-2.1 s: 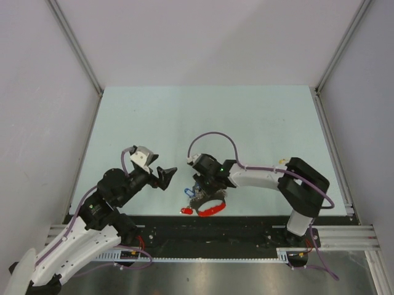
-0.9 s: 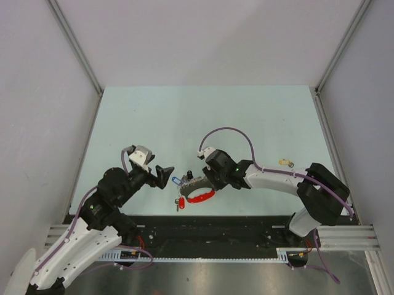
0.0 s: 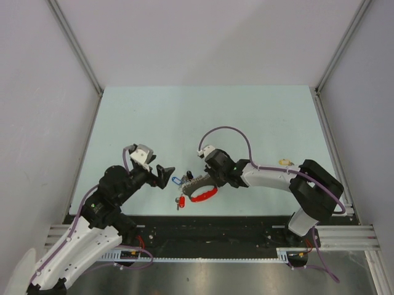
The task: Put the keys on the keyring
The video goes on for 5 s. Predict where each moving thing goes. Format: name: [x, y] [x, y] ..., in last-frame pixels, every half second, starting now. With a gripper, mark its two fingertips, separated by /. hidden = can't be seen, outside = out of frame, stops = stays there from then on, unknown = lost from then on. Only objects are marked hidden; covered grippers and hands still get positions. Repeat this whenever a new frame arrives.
red-handled keyring with tagged keys: [199, 189] [199, 189] [212, 186] [212, 189] [215, 190] [213, 190] [213, 190] [213, 191] [210, 185] stops
robot's left gripper: [156, 156]/[174, 167] [165, 159]/[180, 173] [183, 158]/[192, 177] [201, 161]/[203, 178] [210, 169]/[210, 180] [212, 174]/[212, 181] [214, 179]/[214, 182] [214, 180]/[214, 180] [208, 174]/[208, 174] [208, 171]/[208, 171] [208, 171]/[208, 171]
robot's right gripper: [217, 178]/[217, 178] [217, 178]/[217, 178] [214, 171]/[214, 171] [217, 177]/[217, 177] [216, 178]/[216, 178] [215, 178]/[215, 178] [215, 179]/[215, 179] [214, 179]/[214, 176] [217, 174]/[219, 169] [213, 171]/[216, 168] [211, 167]/[215, 165]

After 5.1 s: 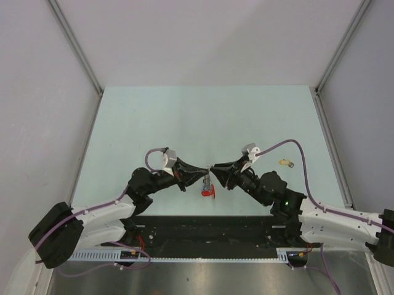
red-handled keyring with tagged keys: [209, 184] [209, 183] [210, 182] [210, 184] [208, 183] [207, 185] [206, 187] [206, 189] [207, 190] [209, 187] [199, 184]
robot's left gripper: [208, 171]/[208, 171] [208, 170]/[208, 170] [208, 168]/[208, 168] [205, 169]/[207, 172] [199, 163]/[204, 171] [202, 170]/[205, 180] [204, 172]/[205, 179] [204, 177]/[204, 181] [204, 179]/[204, 179] [203, 176]/[203, 176] [193, 170]/[193, 170]
robot's right gripper: [211, 167]/[215, 165] [209, 168]/[212, 166] [210, 165]/[210, 165] [211, 165]/[211, 165] [210, 170]/[210, 170] [208, 173]/[208, 173] [207, 175]/[207, 175] [207, 176]/[207, 176] [206, 176]/[206, 176] [216, 166]/[223, 157] [265, 148]/[280, 150]

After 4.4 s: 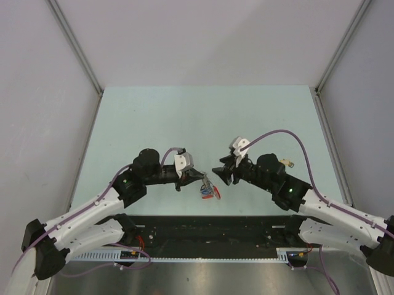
red-handled keyring with tagged keys: [210, 187] [200, 184] [192, 181] [189, 180] [187, 179] [186, 179] [185, 178] [184, 177] stops
key with yellow tag: [286, 163] [286, 163] [286, 163] [286, 163] [286, 163] [280, 163] [257, 166] [246, 175] [242, 182] stops
robot's left gripper: [204, 176]/[204, 176] [194, 171]/[194, 171] [183, 171]/[183, 171] [179, 170]/[179, 170] [177, 169]/[177, 169] [178, 169]/[178, 169] [177, 168]/[177, 168] [175, 167]/[175, 167] stops
robot's right gripper: [213, 168]/[220, 159] [263, 147]/[277, 149] [290, 156]/[300, 161] [287, 163]/[295, 165] [288, 161]/[292, 162] [284, 161]/[284, 161] [251, 162]/[251, 162] [242, 180]/[242, 180] [242, 183]/[249, 183] [243, 185]/[247, 184] [244, 188]/[247, 187]

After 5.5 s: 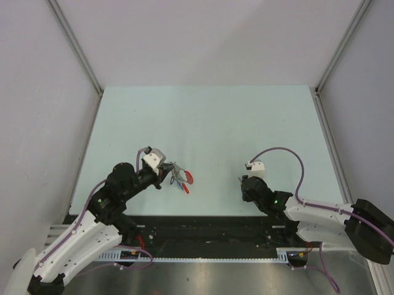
red-handled keyring with tagged keys: [182, 176] [182, 176] [182, 176] [192, 178] [200, 180] [202, 184] [201, 191] stops
key with yellow tag: [241, 182] [240, 181] [240, 181] [229, 176] [221, 174] [217, 179] [207, 184] [205, 184] stops
robot's left gripper: [173, 165]/[173, 165] [173, 165]/[173, 165] [173, 165]/[173, 165] [180, 169]/[180, 169] [195, 165]/[195, 165] [197, 172]/[197, 172] [198, 178]/[198, 178] [198, 180]/[198, 180] stops
robot's right gripper: [242, 188]/[246, 188] [243, 187]/[246, 187] [244, 187]/[244, 187] [233, 178]/[233, 178] [225, 169]/[225, 169] [215, 176]/[215, 176] [208, 181]/[208, 181] [206, 179]/[206, 179] stops

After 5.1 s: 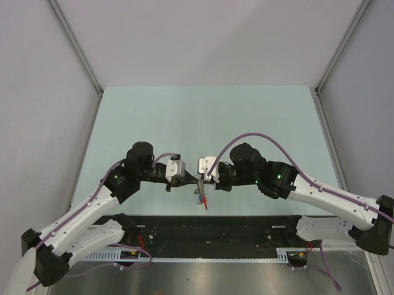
robot's left gripper: [198, 181]/[198, 181] [198, 181]/[198, 181] [198, 181]/[198, 181] [198, 181]/[198, 181] [198, 182]/[198, 182] [199, 184]/[199, 184] [200, 182]/[200, 182] [199, 179]/[199, 179] [198, 177]/[198, 177] [196, 174]/[196, 175] [191, 166]/[195, 177]

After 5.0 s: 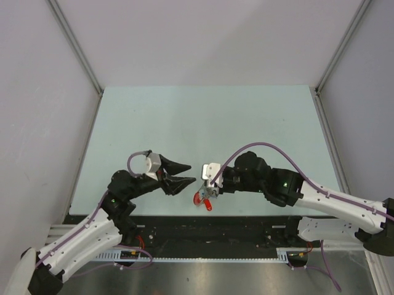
robot's left gripper: [191, 166]/[195, 177] [200, 169]/[201, 182] [203, 178]/[202, 186] [206, 184]/[206, 184] [202, 177]/[202, 177] [203, 174]/[203, 174] [195, 168]/[200, 178] [202, 173]/[203, 185] [207, 181]/[207, 188] [208, 184]/[208, 184] [206, 179]/[206, 179]

